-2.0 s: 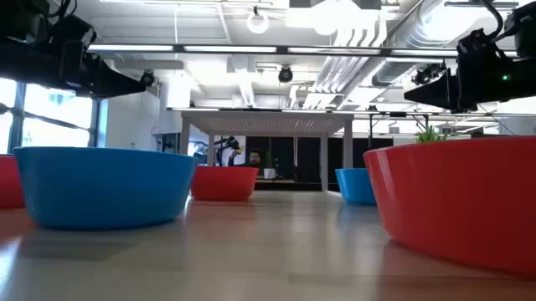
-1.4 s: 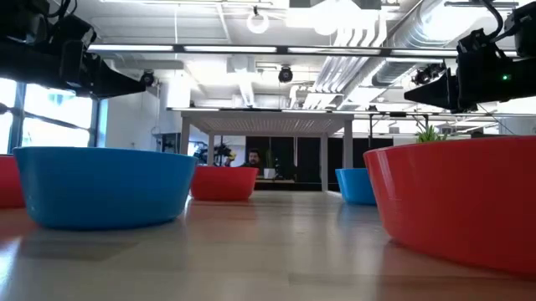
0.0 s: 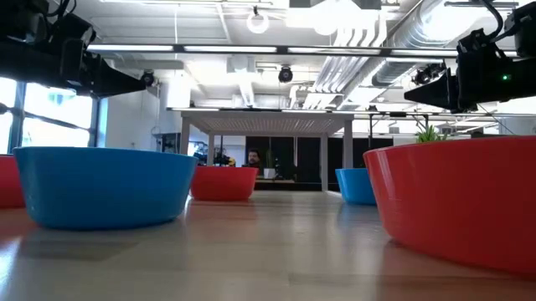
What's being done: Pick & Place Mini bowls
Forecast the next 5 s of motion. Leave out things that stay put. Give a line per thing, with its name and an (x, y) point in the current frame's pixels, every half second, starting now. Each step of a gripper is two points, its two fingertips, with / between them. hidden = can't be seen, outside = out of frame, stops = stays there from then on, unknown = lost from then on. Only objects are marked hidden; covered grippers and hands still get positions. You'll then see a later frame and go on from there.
blue mini bowl: (374, 186) (374, 186) (374, 186) (374, 186) (374, 186) (374, 186) (374, 186) (372, 172) (370, 155) (336, 129) (293, 102)
robot's right gripper: (404, 97)/(404, 97) (404, 97)/(404, 97) (404, 98)/(404, 98) (404, 79)/(404, 79) (396, 45)/(396, 45) (381, 100)/(381, 101) (407, 143)/(397, 142) (402, 196)/(398, 193) (393, 175)/(392, 175) (313, 43)/(313, 43) (271, 74)/(271, 74)

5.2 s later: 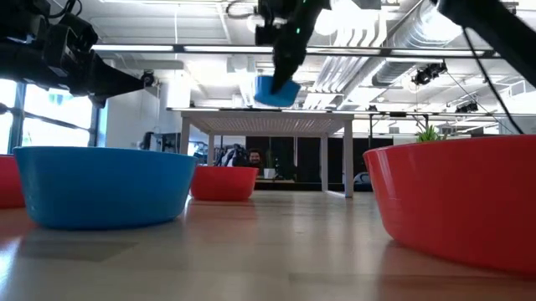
blue mini bowl: (276, 91) (271, 107) (269, 110) stops
robot's right gripper: (271, 94)/(271, 94) (267, 115)/(266, 115) (265, 117)/(265, 117) (265, 104)/(265, 103) (254, 71)/(254, 71) (263, 97)/(263, 97) (267, 104)/(267, 104) (246, 80)/(246, 80) (205, 60)/(205, 60) (272, 26)/(272, 26) (369, 24)/(369, 24)

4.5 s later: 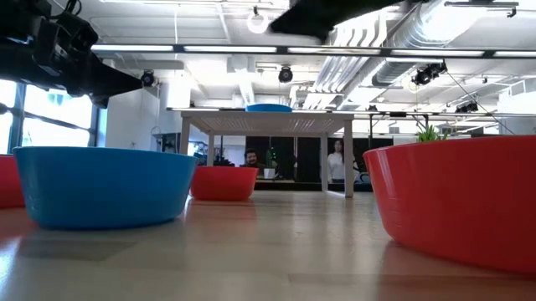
robot's left gripper: (141, 86)/(140, 85) (143, 95)/(143, 95) (145, 106)/(145, 105) (149, 110)/(149, 110) (153, 100)/(153, 99) (158, 95)/(157, 95) (139, 73)/(137, 72) (41, 68)/(36, 65) outside outside outside
robot's right gripper: (272, 26)/(272, 26) (369, 24)/(369, 24) (378, 41)/(378, 41) (378, 41)/(378, 41) (378, 42)/(378, 42) (378, 33)/(378, 33) (378, 32)/(378, 32) (378, 40)/(378, 40) (380, 51)/(380, 51) (380, 53)/(380, 53) (380, 55)/(380, 55)

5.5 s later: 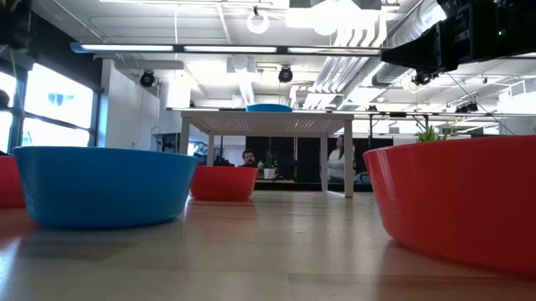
orange mini bowl: hidden (55, 17) (223, 57) (225, 78) (227, 99) (230, 101) stops
robot's left gripper: outside (89, 45)/(89, 44) (206, 70)/(207, 70) (207, 100)/(207, 100) (208, 107)/(209, 107) (204, 106)/(209, 103) (207, 103)/(212, 99) (202, 82)/(207, 79) (222, 49)/(225, 45) (231, 52)/(231, 52) (233, 55)/(233, 55)
robot's right gripper: (381, 57)/(381, 57) (381, 58)/(381, 58) (381, 58)/(381, 58) (383, 64)/(383, 64) (383, 64)/(383, 64) (383, 63)/(383, 63) (383, 63)/(383, 63) (383, 67)/(383, 67) stops

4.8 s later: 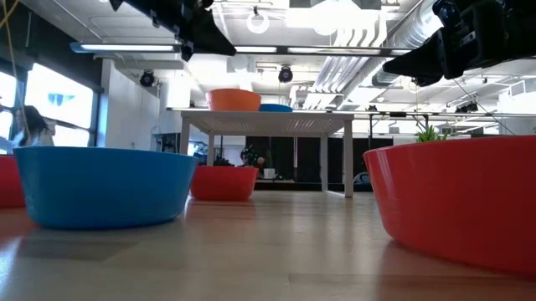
robot's left gripper: (235, 53)/(235, 53) (222, 54)/(222, 54) (228, 62)/(228, 62) (216, 59)/(216, 59) (212, 54)/(212, 54) (209, 59)/(209, 59) (201, 64)/(201, 63) (203, 56)/(203, 56) (202, 59)/(202, 59) (203, 53)/(203, 53) (202, 61)/(202, 61)
robot's right gripper: (384, 67)/(384, 67) (381, 66)/(381, 66) (380, 67)/(380, 67) (379, 66)/(379, 66) (379, 63)/(379, 63) (377, 58)/(377, 58) (387, 74)/(387, 75) (423, 102)/(423, 106) (426, 112)/(426, 118) (485, 121)/(489, 129) outside

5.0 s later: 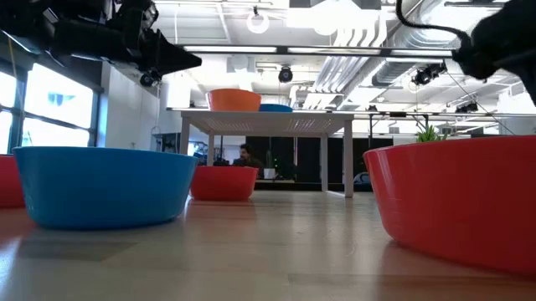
red mini bowl: hidden hidden hidden hidden (396, 186) (396, 186) (376, 158) (325, 74) (301, 95) (296, 102) (294, 101)
robot's left gripper: (202, 61)/(202, 61) (201, 66)/(201, 66) (200, 68)/(200, 68) (200, 68)/(200, 68) stops
robot's right gripper: outside outside (496, 178)/(498, 179) (400, 171)/(400, 172) (403, 156)/(402, 158) (414, 192)/(411, 190) (377, 141)/(377, 141) (310, 33)/(310, 33) (293, 89)/(293, 89) (284, 93)/(285, 94) (277, 55)/(278, 57)

